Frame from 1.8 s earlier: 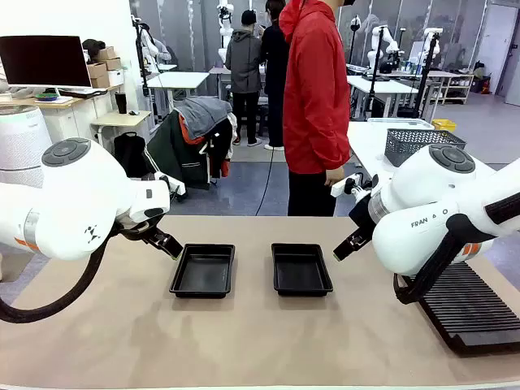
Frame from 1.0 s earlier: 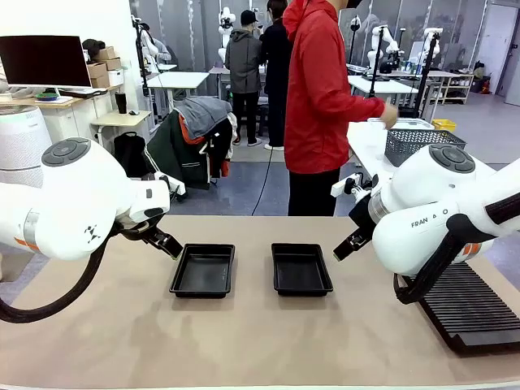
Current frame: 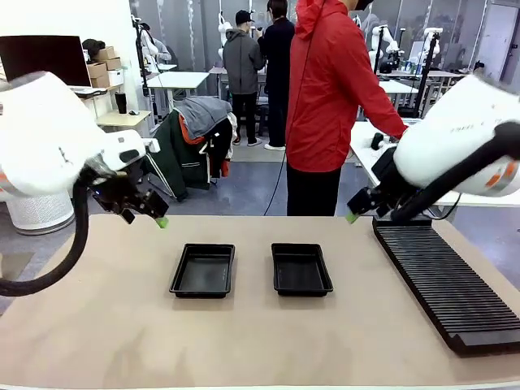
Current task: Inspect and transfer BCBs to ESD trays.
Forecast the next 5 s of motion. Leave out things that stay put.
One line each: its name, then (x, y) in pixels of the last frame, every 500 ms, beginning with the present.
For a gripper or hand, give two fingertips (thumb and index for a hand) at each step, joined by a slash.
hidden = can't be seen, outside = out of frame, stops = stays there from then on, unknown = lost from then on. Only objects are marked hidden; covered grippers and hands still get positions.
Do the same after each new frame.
hand on the left: outside (436, 127)/(439, 132) (428, 122)/(430, 127) (414, 113)/(415, 118) (400, 105)/(401, 110) (391, 102)/(392, 106) (396, 97)/(399, 101) (404, 91)/(409, 95) (407, 90)/(411, 95) (408, 91)/(412, 95) (406, 92)/(412, 100)
hand on the right: outside outside outside outside (394, 94)/(411, 86) (394, 95)/(412, 86) (395, 93)/(411, 89) (395, 89)/(405, 87) (393, 89)/(401, 87) (390, 89)/(398, 88) (389, 89)/(397, 87)
robot's left gripper: (164, 226)/(134, 221) (143, 194)/(111, 202) (126, 162)/(95, 178) (121, 140)/(90, 160) (122, 132)/(89, 154) (117, 123)/(83, 146) (112, 117)/(76, 140) (105, 110)/(65, 130) (102, 105)/(59, 124) (104, 96)/(60, 111) (103, 96)/(60, 111)
robot's right gripper: (377, 215)/(349, 220) (410, 193)/(381, 186) (442, 181)/(415, 162) (460, 172)/(434, 148) (466, 162)/(441, 137) (476, 145)/(450, 119) (490, 127)/(461, 102) (496, 125)/(467, 100) (505, 121)/(473, 97) (508, 121)/(476, 97) (510, 120)/(478, 96)

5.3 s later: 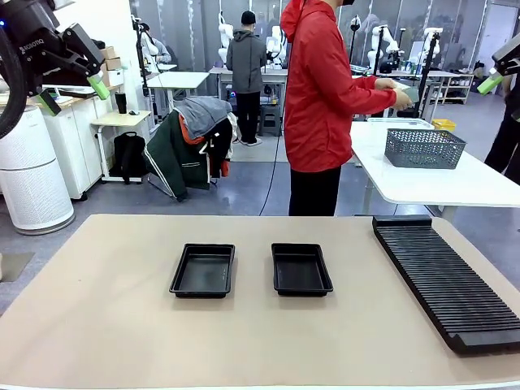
green circuit board: (408, 94) (414, 90) (410, 89) (401, 88) (383, 95) (377, 123) (389, 157) (407, 195) (425, 232) (437, 256) (437, 258)
hand on the left: (405, 93)/(412, 102) (412, 89)/(414, 95) (409, 93)/(411, 97) (404, 87)/(407, 96) (388, 91)/(391, 103) (352, 129)/(352, 138) (307, 175)/(305, 185) (292, 183)/(289, 191) (277, 190)/(274, 196) (266, 196)/(264, 201) (263, 200)/(260, 206)
hand on the right: (389, 89)/(396, 87) outside outside outside (373, 92)/(381, 90) (378, 114)/(384, 114) (394, 147)/(401, 150) (411, 185)/(417, 188) (429, 222)/(434, 226) (437, 230)/(443, 237) (417, 193)/(425, 204)
robot's right gripper: (511, 119)/(478, 96) (510, 119)/(477, 96) (511, 118)/(478, 94) (510, 119)/(477, 95) (515, 124)/(480, 97) outside/(487, 92) outside/(491, 82) stops

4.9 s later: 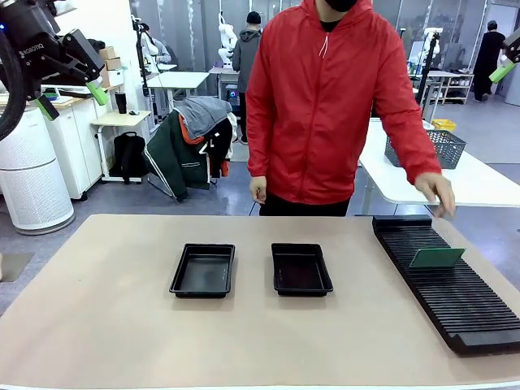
green circuit board: hidden hidden hidden hidden hidden hidden hidden (426, 92) (422, 94) (416, 96) (412, 99)
hand on the left: (263, 197)/(261, 203) (271, 206)/(268, 213) (318, 187)/(316, 194) (400, 132)/(400, 137) (422, 141)/(427, 144) (421, 135)/(426, 138) (425, 114)/(429, 119) (428, 92)/(433, 99) (426, 86)/(430, 94) (419, 90)/(423, 99) (402, 103)/(403, 109)
hand on the right: (433, 201)/(443, 214) (374, 171)/(378, 176) (357, 164)/(362, 168) outside outside outside outside (419, 87)/(428, 82) (415, 88)/(426, 84) (408, 91)/(421, 86) (402, 99)/(420, 92)
robot's right gripper: outside/(490, 85) outside/(490, 85) outside/(495, 100) (498, 140)/(477, 151) (474, 186)/(473, 205) (464, 212)/(479, 238) (451, 231)/(469, 257) (440, 238)/(456, 264) (434, 240)/(450, 267) stops

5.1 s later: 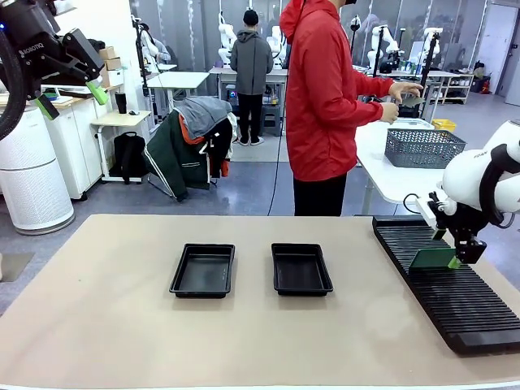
green circuit board: (437, 258) (437, 258) (437, 258) (437, 258) (437, 258) (437, 258) (437, 258) (440, 251) (460, 219) (487, 190) (496, 178)
green circuit board: (412, 100) (413, 99) (415, 101) (414, 94) (411, 90) (409, 90) (410, 93) (418, 97) (419, 96) (418, 95) (406, 93)
hand on the left: (397, 106)/(397, 112) (401, 101)/(402, 106) (409, 97)/(410, 102) (415, 91)/(417, 97) (414, 93)/(417, 97) (413, 93)/(416, 99) (413, 97)/(417, 104) (418, 96)/(421, 102) (421, 92)/(422, 99) (417, 94)/(419, 100) (408, 94)/(410, 100)
hand on the right: (401, 101)/(420, 93) (402, 98)/(420, 92) (403, 95)/(414, 95) (401, 91)/(410, 89) (398, 91)/(408, 90) (396, 92)/(406, 91) (395, 91)/(404, 91) (394, 93)/(404, 93) outside (399, 97)/(410, 93) (378, 96)/(386, 95)
robot's right gripper: (436, 240)/(451, 266) (435, 243)/(448, 265) (437, 247)/(446, 264) (438, 250)/(445, 262) (438, 253)/(442, 260) (439, 255)/(440, 257) (440, 256)/(440, 256) (442, 250)/(442, 251) (464, 214)/(465, 215) (493, 184)/(494, 185) (500, 174)/(501, 174)

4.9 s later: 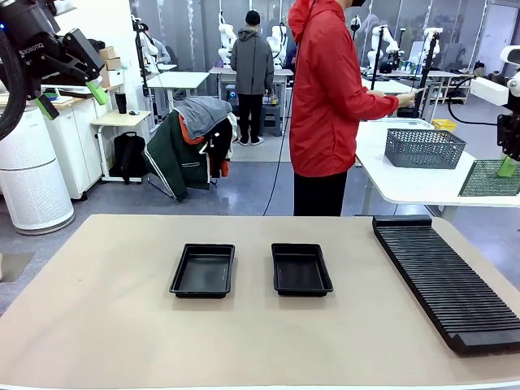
green circuit board: (496, 178) (496, 176) (495, 176) (488, 177) (451, 183) (407, 191) (328, 208) (249, 224) (212, 240) (197, 253) (194, 262)
green circuit board: (411, 93) (387, 94) (403, 110) hidden hidden hidden hidden hidden hidden hidden hidden
hand on the left: (414, 93)/(414, 99) (388, 97)/(391, 102) (365, 127)/(365, 133) (329, 183)/(325, 189) (318, 182)/(314, 188) (310, 181)/(305, 187) outside outside outside outside outside
hand on the right: (378, 97)/(386, 96) (377, 93)/(386, 91) (394, 115)/(404, 112) (399, 128)/(405, 128) outside outside outside outside outside outside outside
robot's right gripper: (500, 175)/(500, 175) (500, 173)/(501, 174) (500, 173)/(500, 174) (500, 173)/(500, 174) (480, 178)/(480, 179) (412, 187)/(411, 186) (327, 201)/(326, 200) (253, 223)/(253, 222) (213, 237)/(212, 236) (202, 249)/(202, 248) (200, 256)/(200, 256)

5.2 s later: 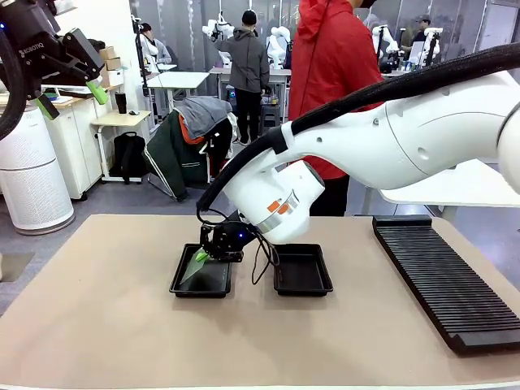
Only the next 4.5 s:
green circuit board: (194, 265) (194, 269) (194, 270) (194, 271) (194, 271) (198, 270) (203, 272) stops
hand on the left: outside outside (426, 65)/(431, 72) (417, 76)/(422, 82) (409, 87)/(413, 91) (405, 89)/(409, 92) (404, 89)/(409, 92) outside outside outside
hand on the right: outside outside (412, 67)/(426, 61) (408, 76)/(425, 68) (405, 85)/(423, 75) (402, 87)/(417, 79) (398, 88)/(409, 84) outside outside outside
robot's right gripper: (201, 258)/(200, 258) (203, 259)/(203, 259) (201, 259)/(201, 259) (200, 261)/(200, 261) (202, 262)/(198, 260) (212, 264)/(195, 254) (228, 257)/(197, 244) (243, 234)/(207, 228) (247, 228)/(210, 224) (245, 229)/(208, 225)

